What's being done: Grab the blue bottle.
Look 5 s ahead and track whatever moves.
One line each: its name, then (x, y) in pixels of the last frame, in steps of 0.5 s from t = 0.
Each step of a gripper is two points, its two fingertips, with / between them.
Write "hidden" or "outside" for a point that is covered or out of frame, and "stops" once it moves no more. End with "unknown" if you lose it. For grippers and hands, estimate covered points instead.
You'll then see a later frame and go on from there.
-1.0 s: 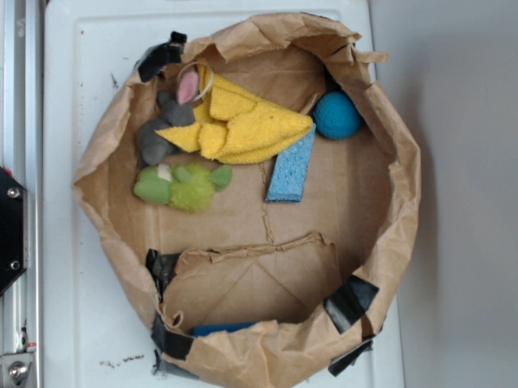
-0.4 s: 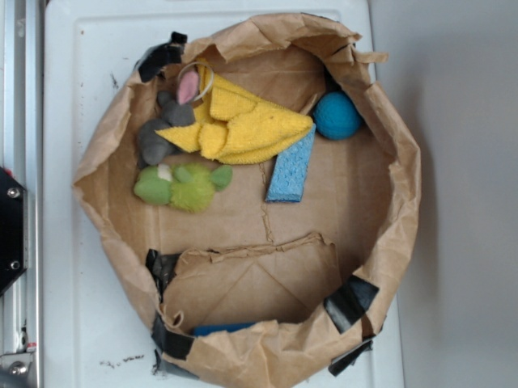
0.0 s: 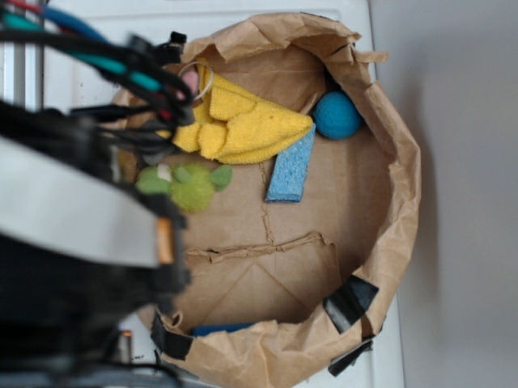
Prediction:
robot's right gripper: (122, 201)/(127, 333) (212, 197)/(223, 299) (222, 172)/(236, 265) (223, 172)/(237, 265) (219, 199)/(226, 281) (249, 203)/(257, 277) (250, 226)/(262, 300) (244, 264)/(254, 342) (238, 271)/(248, 349) (233, 276)/(242, 353) (239, 293)/(242, 369)

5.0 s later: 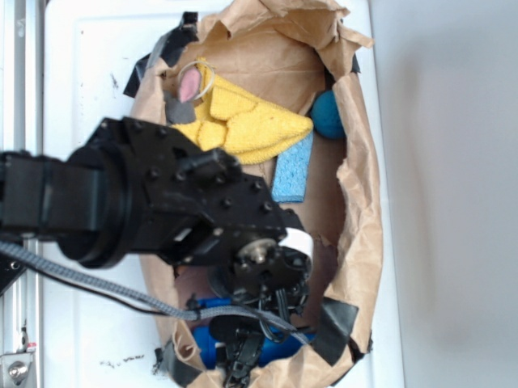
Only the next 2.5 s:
blue bottle: (251, 344) (255, 332) (258, 319) (259, 311) (259, 252) (244, 192)
robot's right gripper: (239, 293)/(242, 369) (246, 304)/(248, 379) (259, 303)/(263, 366) (255, 302)/(259, 357) (253, 238)/(264, 292) (239, 164)/(256, 225)

